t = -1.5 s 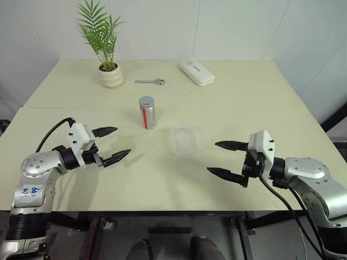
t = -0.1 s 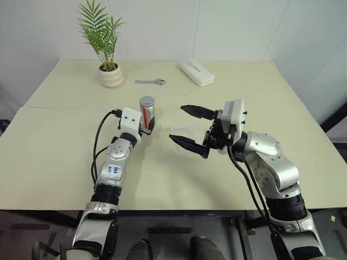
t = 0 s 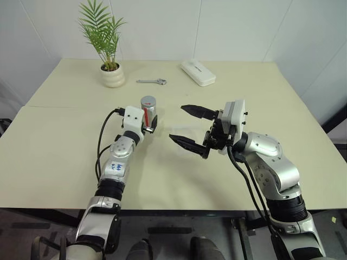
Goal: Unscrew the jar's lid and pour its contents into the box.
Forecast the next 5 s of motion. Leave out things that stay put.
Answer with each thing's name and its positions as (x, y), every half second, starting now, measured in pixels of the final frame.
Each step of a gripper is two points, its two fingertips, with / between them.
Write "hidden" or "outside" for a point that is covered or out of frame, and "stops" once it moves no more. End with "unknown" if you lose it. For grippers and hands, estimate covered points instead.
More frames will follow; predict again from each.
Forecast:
silver jar with red stripe: (148, 114) (145, 109) (143, 105) (153, 128) (159, 134) (160, 134) (170, 145) (169, 144) (162, 141) stops
gray lid with red mark: (147, 101) (144, 97) (141, 93) (152, 116) (158, 122) (159, 121) (169, 131) (168, 131) (160, 128) (162, 127) (163, 126)
left gripper: (138, 112)/(157, 114) (136, 107)/(153, 109) (134, 102)/(149, 104) (149, 123)/(159, 132) (155, 128)/(163, 140) (156, 128)/(165, 139) (167, 137)/(176, 152) (166, 137)/(174, 152) (159, 134)/(168, 148) stops
right gripper: (181, 107)/(169, 135) (180, 109)/(167, 135) (179, 111)/(165, 136) (164, 103)/(149, 126) (158, 106)/(143, 129) (157, 112)/(148, 127) (159, 122)/(160, 143) (150, 121)/(151, 149) (152, 108)/(148, 137) (147, 108)/(144, 135) (161, 107)/(156, 134)

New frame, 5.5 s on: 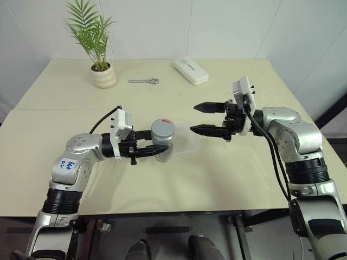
silver jar with red stripe: (163, 141) (163, 141) (163, 141) (162, 141) (161, 140) (160, 139) (162, 141) (162, 141) (162, 141) (157, 142) (157, 131)
gray lid with red mark: (163, 128) (163, 128) (163, 127) (162, 127) (160, 127) (160, 126) (161, 128) (162, 128) (166, 97) (221, 119) (239, 146)
left gripper: (160, 134)/(169, 147) (161, 135)/(170, 148) (160, 134)/(169, 147) (160, 134)/(169, 146) (159, 133)/(167, 146) (158, 133)/(167, 146) (159, 134)/(168, 147) (159, 134)/(168, 147) (159, 134)/(168, 147) (154, 135)/(163, 147) (154, 126)/(165, 136)
right gripper: (194, 107)/(190, 128) (159, 111)/(156, 135) (153, 112)/(150, 138) (165, 113)/(161, 139) (169, 113)/(166, 137) (165, 113)/(162, 136) (155, 113)/(153, 139) (152, 116)/(151, 135) (159, 84)/(157, 96) (220, 110)/(210, 118) (240, 136)/(226, 142)

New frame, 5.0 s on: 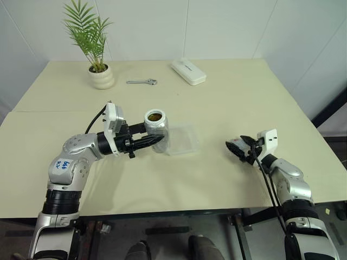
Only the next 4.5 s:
silver jar with red stripe: (157, 131) (159, 123) (169, 100) (171, 86) (154, 89) (136, 93) (107, 103) (96, 113) (84, 123) (79, 127)
gray lid with red mark: (239, 146) (240, 145) (245, 147) (246, 148) (245, 147) (244, 147) stops
left gripper: (154, 126)/(165, 136) (156, 116)/(165, 127) (165, 98)/(171, 95) (167, 88)/(177, 80) (147, 90)/(160, 86) (128, 92)/(143, 93) (98, 102)/(116, 104) (83, 117)/(104, 121) (68, 132)/(92, 137) (63, 145)/(87, 153)
right gripper: (240, 136)/(226, 142) (231, 126)/(219, 144) (226, 134)/(214, 152) (224, 136)/(210, 155) (221, 136)/(208, 155) (218, 136)/(205, 155) (216, 135)/(205, 157) (220, 134)/(210, 155) (223, 132)/(214, 154) (233, 134)/(224, 155)

